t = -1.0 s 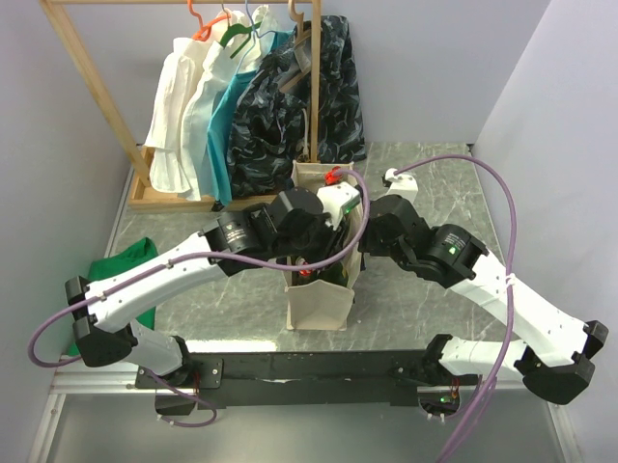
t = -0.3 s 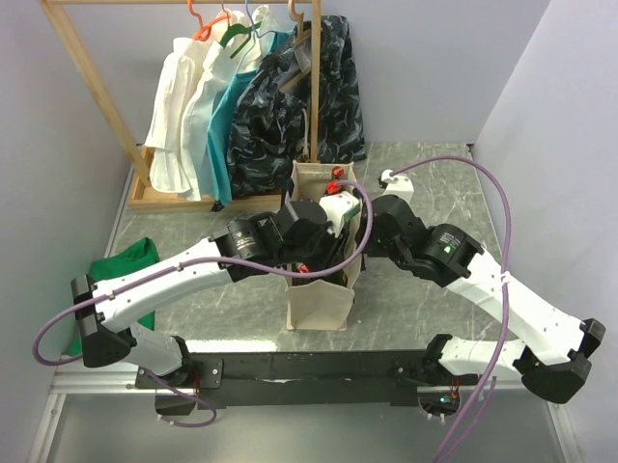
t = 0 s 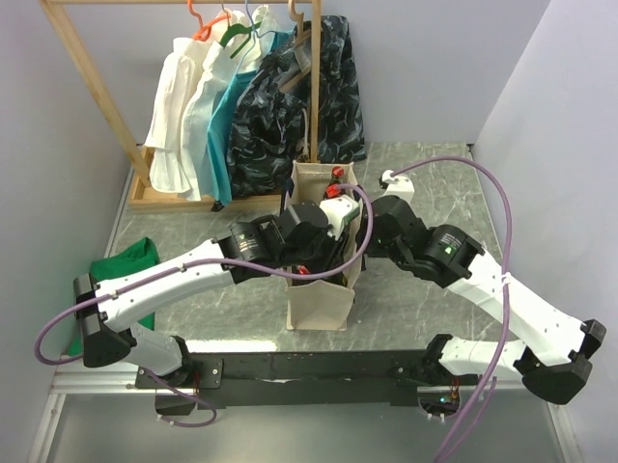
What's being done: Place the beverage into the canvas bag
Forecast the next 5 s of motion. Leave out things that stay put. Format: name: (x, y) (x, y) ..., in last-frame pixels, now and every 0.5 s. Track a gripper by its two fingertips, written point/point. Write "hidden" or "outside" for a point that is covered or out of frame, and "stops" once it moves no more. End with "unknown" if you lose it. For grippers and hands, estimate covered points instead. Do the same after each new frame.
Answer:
robot's left gripper: (335, 257)/(344, 264) (335, 261)/(343, 268) (335, 265)/(343, 272) (338, 266)/(346, 272) (337, 267)/(345, 274) (338, 267)/(346, 273) (338, 266)/(347, 273) (334, 262)/(347, 272) (332, 260)/(346, 271) (328, 256)/(344, 267) (324, 243)/(344, 255)
robot's right gripper: (357, 236)/(370, 237) (359, 236)/(373, 237) (369, 241)/(382, 242) (395, 241)/(410, 245) (400, 242)/(415, 247) (398, 241)/(413, 246) (396, 241)/(411, 246) stops

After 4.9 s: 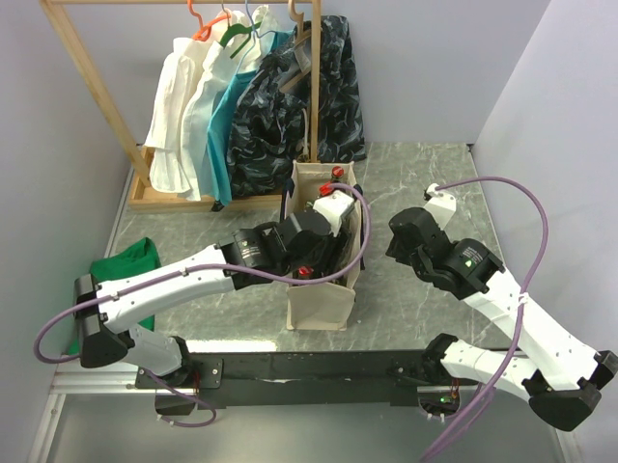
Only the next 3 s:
robot's left gripper: (326, 244)/(344, 256) (311, 228)/(333, 239) (272, 215)/(306, 226) (246, 217)/(286, 225) (238, 224)/(278, 229) (230, 232)/(269, 234) (219, 234)/(257, 231)
robot's right gripper: (393, 241)/(408, 246) (390, 240)/(406, 244) (387, 239)/(403, 243) (384, 236)/(402, 241) (376, 235)/(409, 243) stops

